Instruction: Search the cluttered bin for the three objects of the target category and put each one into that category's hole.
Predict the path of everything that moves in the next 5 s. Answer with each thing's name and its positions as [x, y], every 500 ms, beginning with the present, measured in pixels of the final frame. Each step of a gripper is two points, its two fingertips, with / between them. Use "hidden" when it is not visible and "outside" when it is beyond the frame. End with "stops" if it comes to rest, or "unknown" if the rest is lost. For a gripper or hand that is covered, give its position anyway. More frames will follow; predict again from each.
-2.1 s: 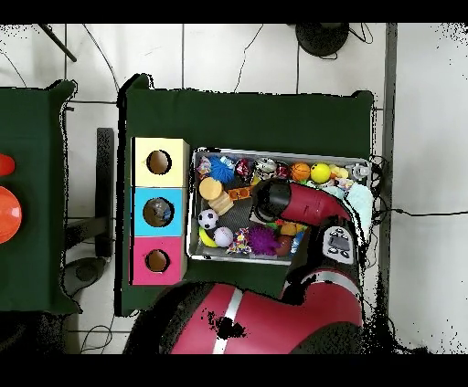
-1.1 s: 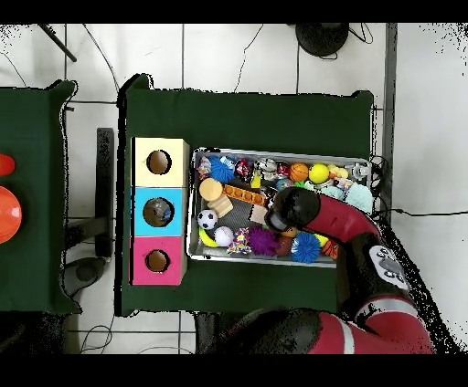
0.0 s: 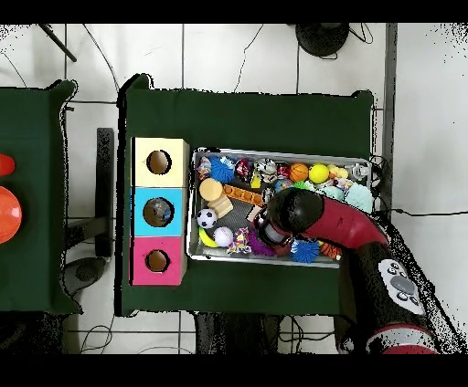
robot gripper: [262, 228]/[271, 242] [240, 215]/[249, 226] [230, 200]/[241, 212] [224, 189]/[236, 200] [220, 184]/[233, 195] [216, 180]/[230, 191] [216, 179]/[230, 190] [215, 177]/[228, 188] [216, 176]/[230, 187] [216, 177]/[229, 188] [214, 183]/[227, 194]

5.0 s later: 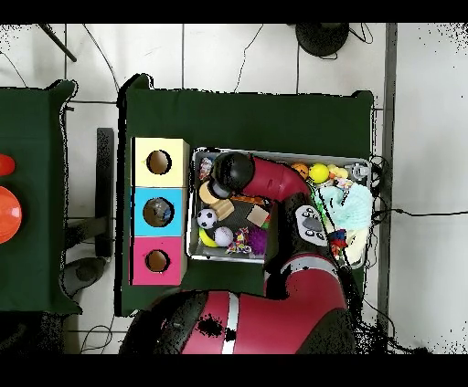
blue spiky ball with eyes: hidden hidden [237, 197] [247, 200] [263, 207] [278, 210] [288, 213] [287, 211] [284, 208] [281, 207] [279, 207]
long orange toy brick: [246, 198] [245, 207] hidden hidden [250, 211] [252, 210] [253, 207] stops
wooden cube: [257, 215] [257, 217] hidden hidden hidden hidden [274, 218] [272, 218] [268, 219] [265, 220] [264, 221]
red foil-wrapped egg: hidden hidden [260, 183] [261, 185] [261, 188] [252, 195] [241, 198] stops
robot gripper: [214, 183]/[227, 194] [216, 201]/[230, 212] [226, 209]/[238, 220] [245, 215]/[257, 226] [267, 221]/[278, 233] [279, 226]/[290, 238] [288, 231]/[299, 243] [287, 230]/[298, 243] [284, 229]/[293, 242] [279, 227]/[287, 242] [277, 227]/[284, 242]

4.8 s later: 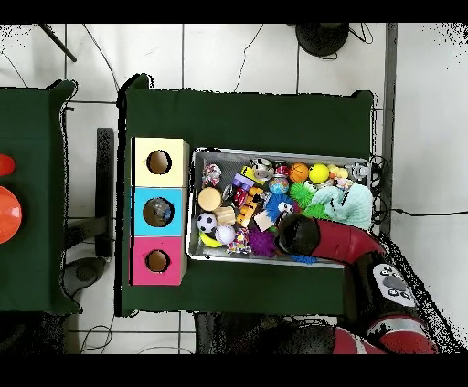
blue spiky ball with eyes: [279, 207] [279, 207] [279, 207] [282, 208] [276, 205] [275, 204] [275, 204] [275, 204] [273, 202] stops
blue spiky ball with eyes: [304, 250] [304, 250] [304, 250] [306, 251] [311, 255] [312, 257] [310, 255] [304, 251] [301, 246] stops
robot gripper: [278, 227]/[285, 242] [276, 226]/[283, 242] [276, 226]/[284, 242] [287, 231]/[294, 247] [311, 245]/[316, 260] [316, 251]/[321, 265] [314, 250]/[318, 264] [302, 241]/[307, 257] [289, 227]/[295, 243] [289, 219]/[296, 234] [291, 215]/[298, 231]

